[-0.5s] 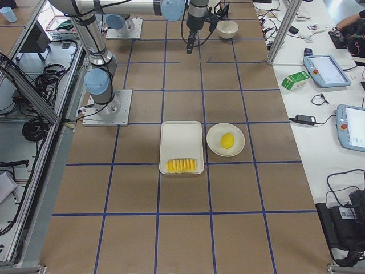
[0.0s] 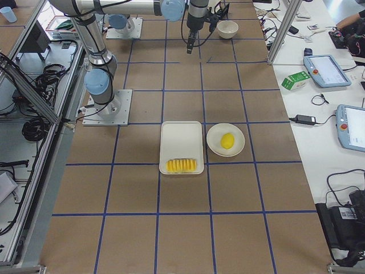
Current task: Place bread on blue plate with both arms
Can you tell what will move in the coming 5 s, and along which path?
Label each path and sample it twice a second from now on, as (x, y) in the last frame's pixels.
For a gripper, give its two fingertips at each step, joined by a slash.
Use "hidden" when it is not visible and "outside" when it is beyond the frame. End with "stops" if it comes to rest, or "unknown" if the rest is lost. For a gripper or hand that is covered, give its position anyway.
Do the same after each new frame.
ridged yellow bread: (181, 166) (181, 166) (181, 166) (181, 166) (181, 166) (181, 166) (181, 166) (182, 162) (183, 155) (190, 124) (197, 93)
right gripper: (189, 54)/(189, 51) (190, 64)/(191, 61) (191, 78)/(192, 74) (190, 116)/(191, 112) (189, 134)/(189, 129) (187, 152)/(188, 147) (186, 171)/(186, 164) (187, 166)/(187, 160) (188, 159)/(188, 154) (195, 127)/(195, 122) (202, 95)/(202, 91)

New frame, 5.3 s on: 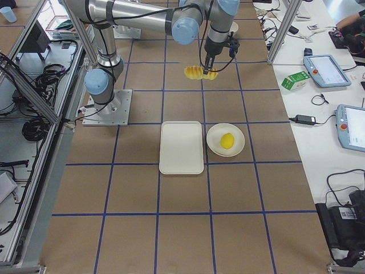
ridged yellow bread: (201, 73) (201, 65) (200, 58) (200, 51) (201, 49) (200, 51) (198, 55) (195, 57) (194, 59) stops
blue plate: hidden hidden hidden (191, 45) (193, 56) (194, 60) stops
right gripper: (206, 74)/(206, 71) (205, 66)/(205, 63) (204, 59)/(205, 56) (204, 53)/(204, 50) (205, 50)/(205, 48) (204, 52)/(204, 49) (202, 56)/(202, 53) (199, 59)/(199, 56) (198, 59)/(198, 56) (198, 58)/(199, 55) (202, 57)/(202, 53)

